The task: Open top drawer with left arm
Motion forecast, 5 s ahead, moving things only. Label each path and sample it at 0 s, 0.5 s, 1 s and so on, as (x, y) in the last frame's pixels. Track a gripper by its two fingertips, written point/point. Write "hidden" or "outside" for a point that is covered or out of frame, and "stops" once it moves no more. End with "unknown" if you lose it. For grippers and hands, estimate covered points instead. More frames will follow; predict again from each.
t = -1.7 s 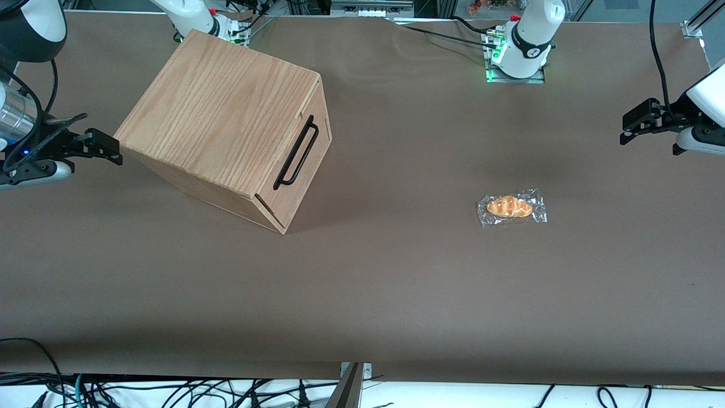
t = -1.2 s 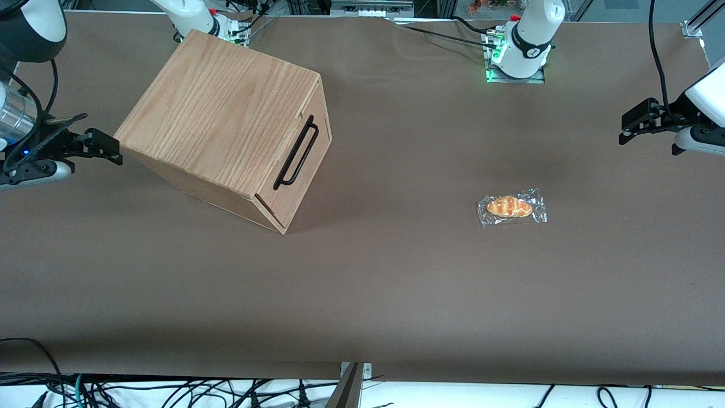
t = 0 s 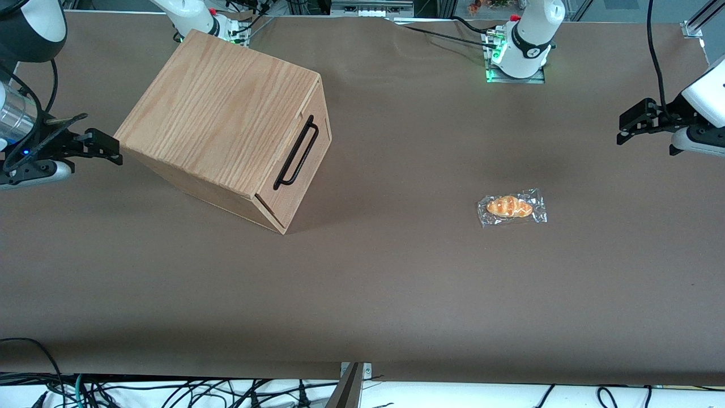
wooden drawer with black handle: (249, 136) (249, 136) (249, 136) (249, 136) (249, 136) (249, 136) (249, 136) (249, 136) (252, 137) (264, 142) (278, 149)
gripper: (620, 140)/(669, 149) (580, 151)/(622, 163) (501, 149)/(537, 165) (412, 143)/(445, 160) (340, 150)/(373, 161) (307, 148)/(340, 159) (298, 147)/(330, 157) (299, 148)/(331, 158) (303, 153)/(334, 163) (310, 164)/(342, 173) (326, 182)/(358, 189)

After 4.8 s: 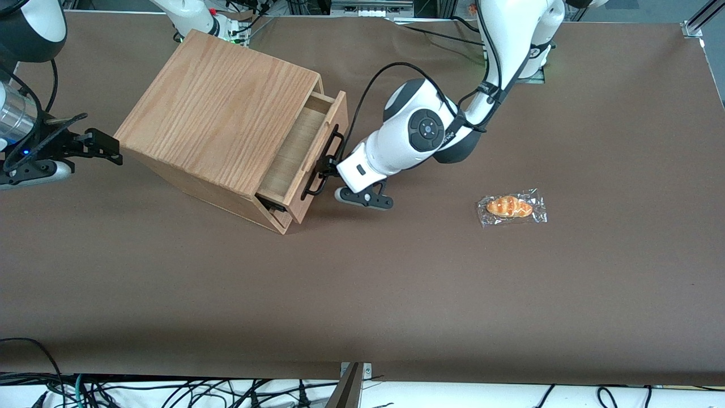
wooden drawer with black handle: (275, 147) (283, 151) (291, 154) (299, 158) (309, 162) (317, 165) (319, 166) (323, 168) stops
gripper: (320, 175)/(352, 183) (333, 188)/(365, 194) (337, 190)/(369, 195) (342, 193)/(374, 198) (351, 200)/(383, 203) (357, 205)/(389, 208) (359, 207)/(390, 209) (361, 208)/(393, 209) (365, 210)/(396, 211) (365, 210)/(397, 211) (370, 208)/(401, 208)

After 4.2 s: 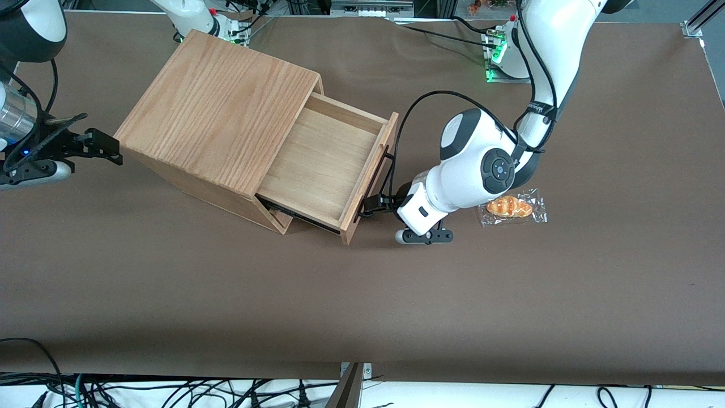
gripper: (365, 210)/(396, 211) (365, 208)/(397, 209) (385, 212)/(417, 212) (447, 218)/(479, 215) (521, 216)/(556, 217) (574, 215)/(610, 220) (617, 183)/(658, 190) (630, 154)/(678, 162) (634, 142)/(683, 150) (622, 128)/(671, 137) (612, 135)/(660, 144)

